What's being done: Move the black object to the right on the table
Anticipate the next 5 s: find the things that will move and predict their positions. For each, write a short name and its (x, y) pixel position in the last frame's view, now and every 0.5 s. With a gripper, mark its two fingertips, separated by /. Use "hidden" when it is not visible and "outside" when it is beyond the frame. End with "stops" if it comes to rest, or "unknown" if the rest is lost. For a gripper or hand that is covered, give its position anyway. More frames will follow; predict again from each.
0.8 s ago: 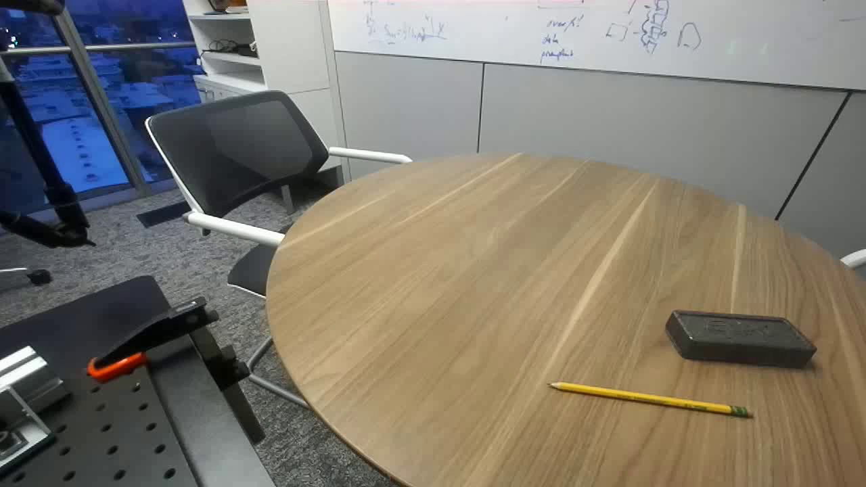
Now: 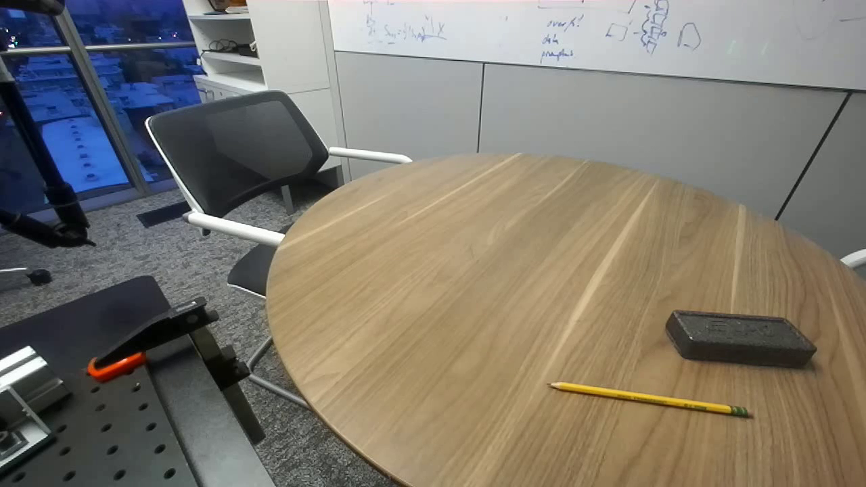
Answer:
black whiteboard eraser: (740, 338) (740, 338) (740, 338) (740, 338) (740, 338) (740, 338) (740, 338) (744, 337) (741, 319) (656, 205) (539, 186)
gripper: outside outside outside (793, 115)/(670, 92) (795, 233)/(722, 178) (778, 309)/(724, 250) (733, 343)/(694, 287) (703, 368)/(673, 315) (708, 361)/(686, 328) (640, 224)/(615, 207) (519, 206)/(497, 196)

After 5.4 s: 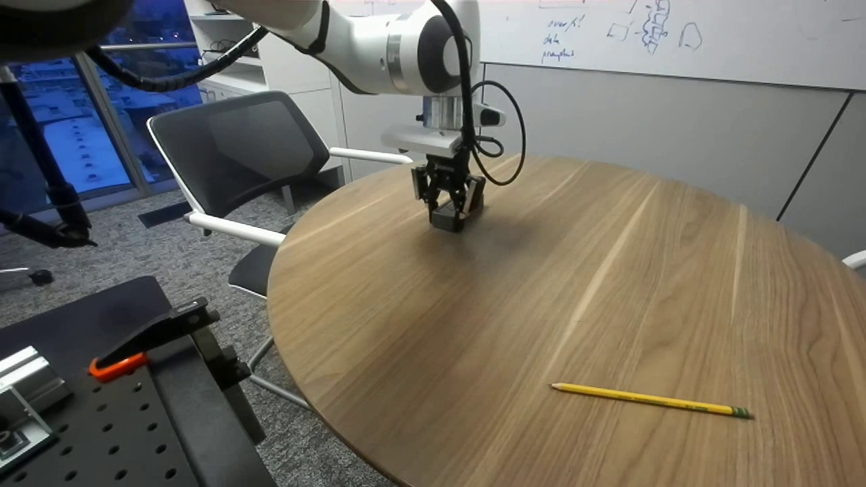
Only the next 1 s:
black whiteboard eraser: (456, 212) (438, 207) (421, 202)
gripper: (457, 229)/(434, 222) (422, 224)/(387, 222) (387, 209)/(347, 210)

